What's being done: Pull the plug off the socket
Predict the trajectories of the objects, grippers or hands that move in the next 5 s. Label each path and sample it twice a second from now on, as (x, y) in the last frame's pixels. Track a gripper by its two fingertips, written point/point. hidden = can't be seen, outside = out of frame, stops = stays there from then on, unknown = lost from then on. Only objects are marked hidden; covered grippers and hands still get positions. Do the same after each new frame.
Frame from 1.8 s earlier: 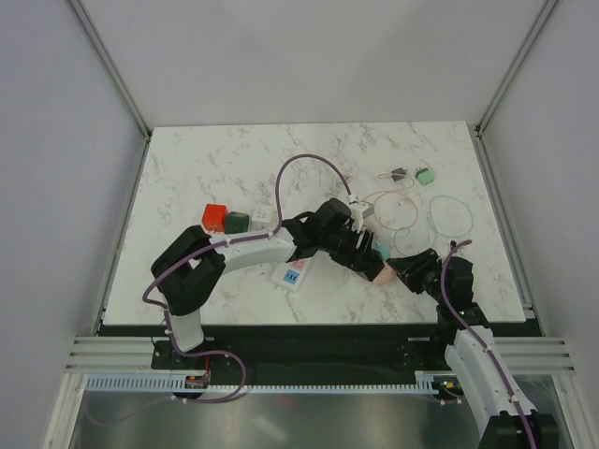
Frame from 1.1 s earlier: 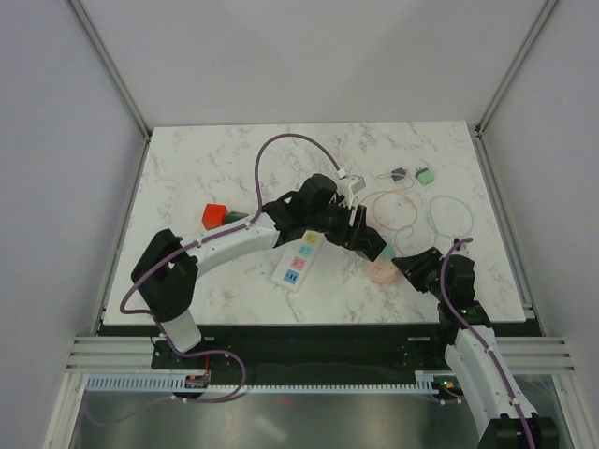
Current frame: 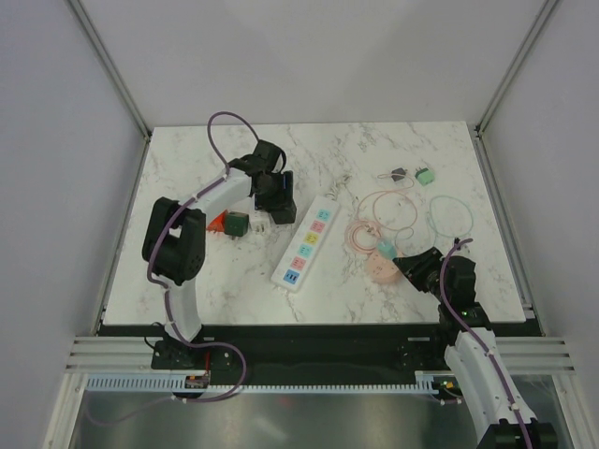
robot's left gripper: (274, 211)/(293, 209) (273, 209)/(292, 208) (270, 205)/(297, 204) (280, 191)/(309, 194) (325, 235)/(350, 247) (353, 236)/(376, 249) (370, 238)/(390, 251) (379, 244)/(393, 254) (381, 249)/(392, 256) stops
robot's right gripper: (396, 260)/(401, 266) (396, 260)/(401, 266) (396, 260)/(401, 266) (396, 260)/(401, 266) (396, 260)/(401, 265) (395, 260)/(401, 265) (395, 260)/(400, 265) (395, 260)/(400, 265) (394, 260)/(399, 265) (388, 266)/(398, 276) (386, 269)/(392, 276)

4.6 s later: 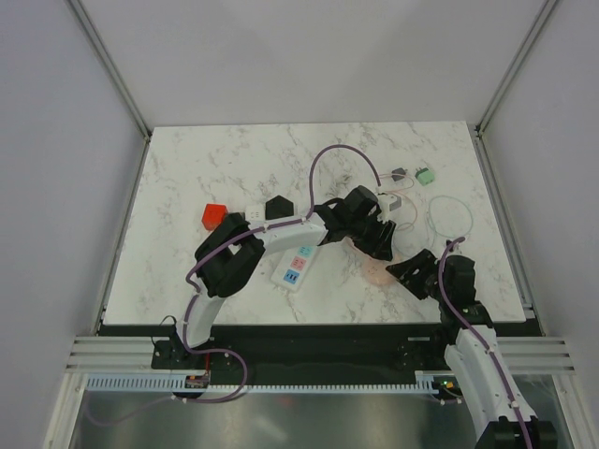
teal charger plug: hidden hidden hidden hidden hidden hidden hidden (425, 177) (405, 156) (385, 154) (377, 159)
robot's left gripper: (380, 250)/(390, 257) (379, 250)/(390, 257) (378, 253)/(389, 261) (381, 250)/(392, 256) (375, 246)/(386, 253) (375, 251)/(386, 260) (413, 230)/(422, 240) (415, 172)/(426, 178) (408, 156)/(419, 159) (373, 152)/(383, 150) (370, 166)/(380, 163)

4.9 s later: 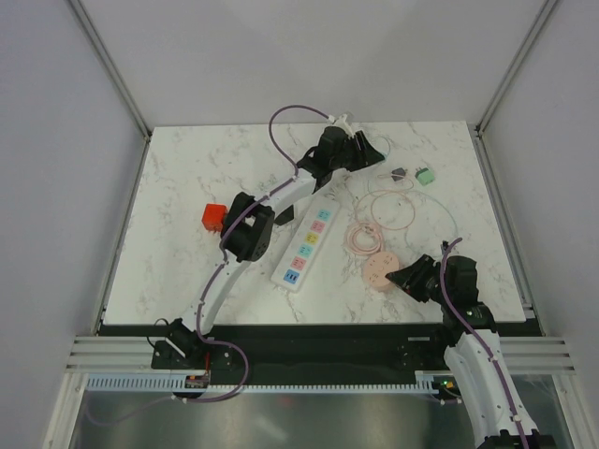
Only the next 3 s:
teal charger plug: (378, 156) (372, 168) stops
robot's left gripper: (372, 160)/(382, 157) (366, 172)/(375, 167) (360, 186)/(376, 177) (353, 169)/(371, 163) (341, 202)/(358, 198) (337, 216)/(353, 214) (306, 258)/(320, 261)
robot's right gripper: (388, 276)/(393, 281) (388, 276)/(393, 281) (388, 275)/(393, 280) (387, 275)/(393, 279) (386, 276)/(391, 281) (383, 277)/(402, 293) (390, 245)/(411, 261)

